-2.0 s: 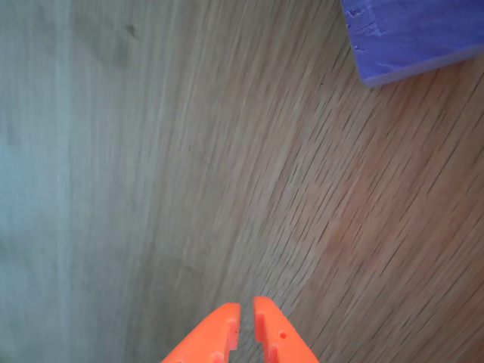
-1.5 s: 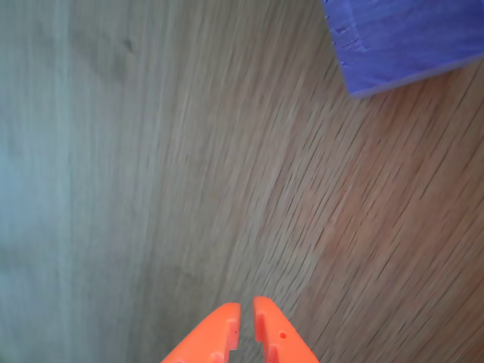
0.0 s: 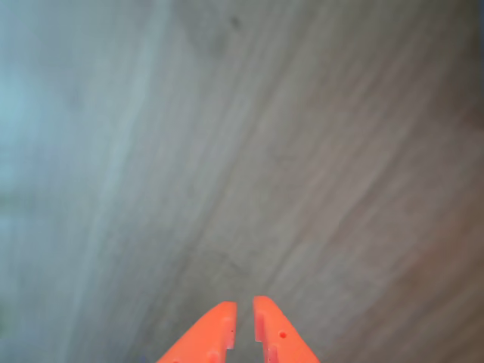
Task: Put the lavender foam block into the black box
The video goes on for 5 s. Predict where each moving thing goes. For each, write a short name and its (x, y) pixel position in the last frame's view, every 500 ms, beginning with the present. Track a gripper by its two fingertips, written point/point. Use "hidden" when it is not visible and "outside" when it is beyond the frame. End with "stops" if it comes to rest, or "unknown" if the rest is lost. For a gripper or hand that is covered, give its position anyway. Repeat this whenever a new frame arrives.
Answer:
lavender foam block: hidden hidden hidden hidden hidden (403, 166) (359, 209) (314, 252) (279, 284) (259, 305) (258, 306)

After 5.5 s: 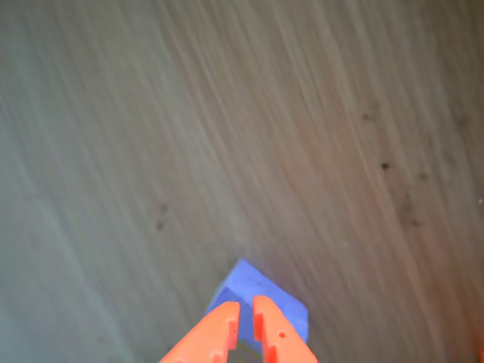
lavender foam block: (258, 307) (216, 297) (202, 270) (189, 239) (181, 206) (175, 171) (175, 149) (194, 178) (200, 189) (205, 199) (211, 209)
orange gripper: (234, 302)/(258, 296) (237, 306)/(259, 299) (238, 309)/(261, 303) (238, 308)/(261, 302) (239, 303)/(262, 297) (241, 297)/(264, 290) (224, 291)/(265, 285) (128, 288)/(265, 284) (90, 297)/(264, 284) (51, 306)/(264, 283) (13, 315)/(264, 283)

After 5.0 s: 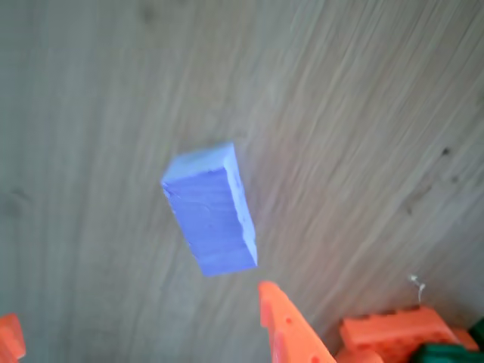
lavender foam block: (211, 209) (219, 219) (212, 217) (206, 215) (202, 222) (200, 237) (195, 240) (185, 227) (185, 231) (201, 259) (218, 287)
orange gripper: (13, 315)/(264, 283) (2, 327)/(265, 292) (1, 338)/(265, 290) (0, 348)/(265, 288) (0, 353)/(265, 288) (0, 355)/(265, 288) (0, 355)/(265, 288) (0, 354)/(265, 286) (24, 346)/(266, 285) (83, 327)/(266, 284) (142, 307)/(267, 283)

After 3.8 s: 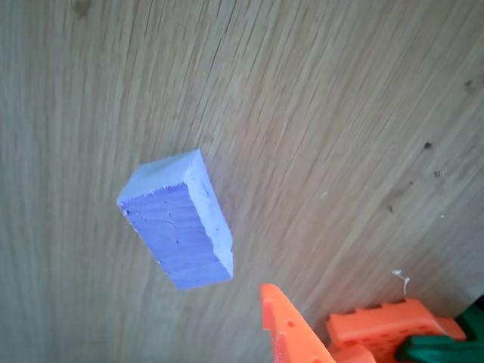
lavender foam block: (178, 219) (195, 248) (211, 276) (228, 304) (227, 313) (227, 313) (228, 312) (228, 310) (228, 309) (228, 308) (223, 307)
orange gripper: (0, 354)/(265, 285) (59, 335)/(266, 284) (118, 315)/(266, 283) (177, 296)/(267, 282) (179, 307)/(267, 295) (179, 307)/(267, 296) (179, 305)/(267, 294) (179, 304)/(267, 293) (179, 303)/(267, 292) (178, 302)/(267, 291) (172, 302)/(265, 289)

